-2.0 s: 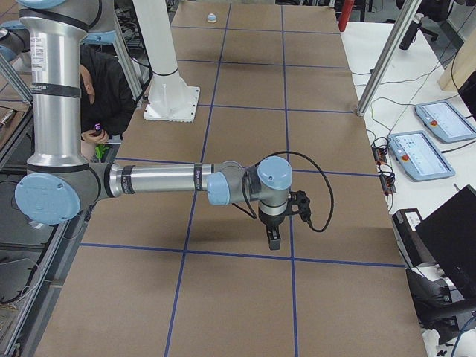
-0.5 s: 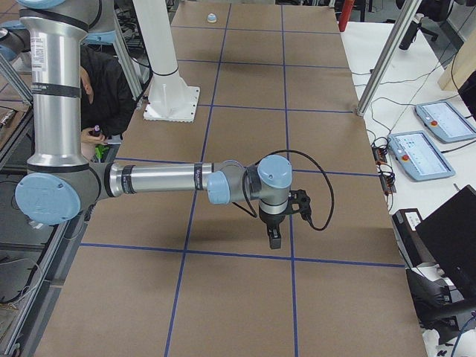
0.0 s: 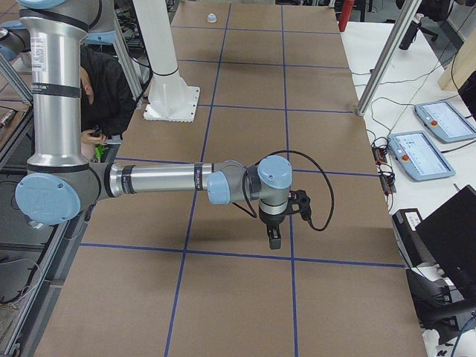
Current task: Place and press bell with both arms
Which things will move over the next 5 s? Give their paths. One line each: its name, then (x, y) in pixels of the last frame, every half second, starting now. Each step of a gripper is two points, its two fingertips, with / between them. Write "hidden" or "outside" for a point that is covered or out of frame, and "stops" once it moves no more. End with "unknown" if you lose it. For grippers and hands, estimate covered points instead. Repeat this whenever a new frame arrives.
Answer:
robot's left gripper: outside outside/(251, 2) outside/(235, 6) (224, 6)/(222, 12) (217, 11)/(214, 17) (216, 16)/(213, 21) (215, 19)/(211, 24) (213, 20)/(210, 25) stops

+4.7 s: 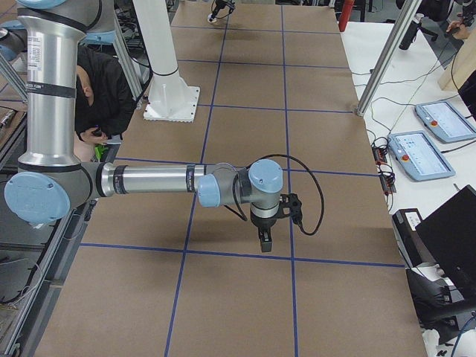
small blue and white bell: (212, 18) (212, 18) (212, 18) (217, 19) (223, 19) (232, 21) (251, 31) (268, 43) (278, 61) (279, 85) (277, 98)
robot's left gripper: (210, 19)/(207, 24) (210, 19)/(207, 24) (209, 20)/(206, 24) (209, 20)/(206, 24) (211, 19)/(208, 23) (228, 24)/(226, 28) (250, 29)/(249, 33) (268, 38)/(269, 43) (274, 64)/(276, 70) (274, 85)/(277, 92) (272, 98)/(275, 105)

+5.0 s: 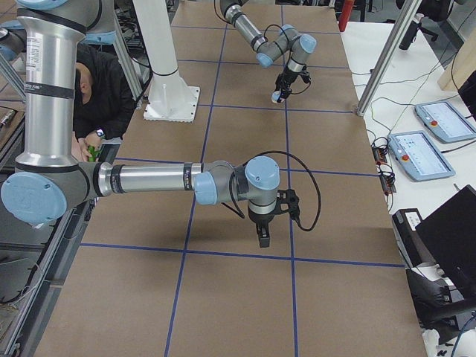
small blue and white bell: (277, 97) (278, 102) (278, 106) stops
robot's left gripper: (272, 97)/(275, 104) (272, 104)/(275, 112) (271, 104)/(275, 113) (277, 97)/(282, 106) (295, 74)/(301, 82) (301, 47)/(302, 54) (292, 19)/(289, 25) (278, 0)/(274, 7) outside outside outside
robot's right gripper: (259, 218)/(263, 243) (259, 218)/(263, 243) (259, 218)/(263, 243) (263, 210)/(267, 234) (277, 180)/(283, 203) (284, 154)/(291, 176) (287, 130)/(292, 149) (285, 105)/(289, 121) (274, 92)/(277, 106) (273, 92)/(275, 101) (277, 99)/(277, 100)

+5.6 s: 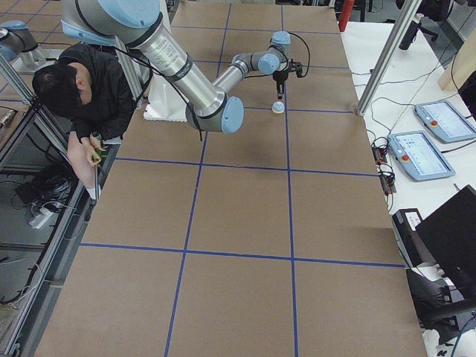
robot's right gripper: (279, 99)/(279, 99) (280, 101)/(280, 101) (280, 103)/(280, 103) (279, 104)/(279, 104) (278, 104)/(278, 104) (281, 96)/(281, 96) (289, 96)/(290, 101) (306, 118)/(312, 134) (309, 172)/(319, 192) (288, 215)/(296, 240) (280, 221)/(285, 248)

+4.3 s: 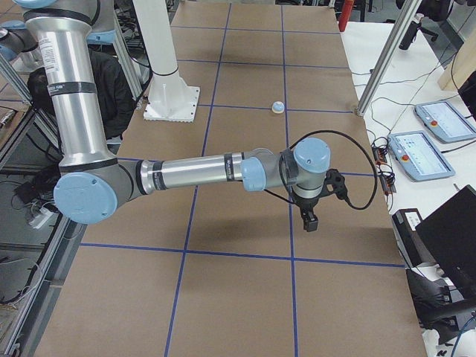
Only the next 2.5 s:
robot's right gripper: (297, 203)/(306, 227) (281, 221)/(287, 247) (279, 222)/(284, 248) (277, 222)/(282, 248) stops

